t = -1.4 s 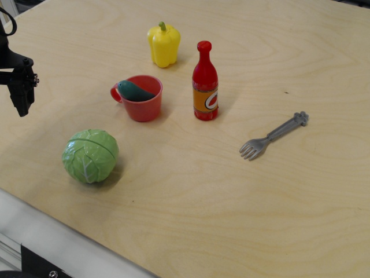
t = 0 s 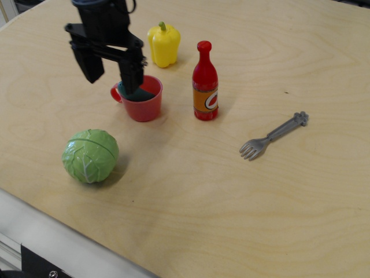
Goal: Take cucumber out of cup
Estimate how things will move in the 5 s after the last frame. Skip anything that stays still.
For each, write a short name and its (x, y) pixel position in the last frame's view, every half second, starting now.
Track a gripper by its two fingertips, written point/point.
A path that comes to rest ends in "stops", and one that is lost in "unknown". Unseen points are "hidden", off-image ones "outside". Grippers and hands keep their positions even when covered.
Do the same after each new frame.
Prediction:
dark green toy cucumber: (136, 93) (136, 93) (138, 93) (137, 89) (121, 77) (103, 82) (134, 126) (180, 135) (208, 134) (200, 138) (194, 144)
black robot gripper: (92, 83)/(130, 94) (105, 89)/(141, 100) (117, 94)/(140, 102) (116, 90)/(139, 97) (99, 76)/(124, 83) (78, 83)/(106, 90) (108, 127)/(136, 135) (156, 135)/(180, 144) (186, 134)/(208, 144) (180, 141)/(202, 151) (175, 147)/(197, 158)

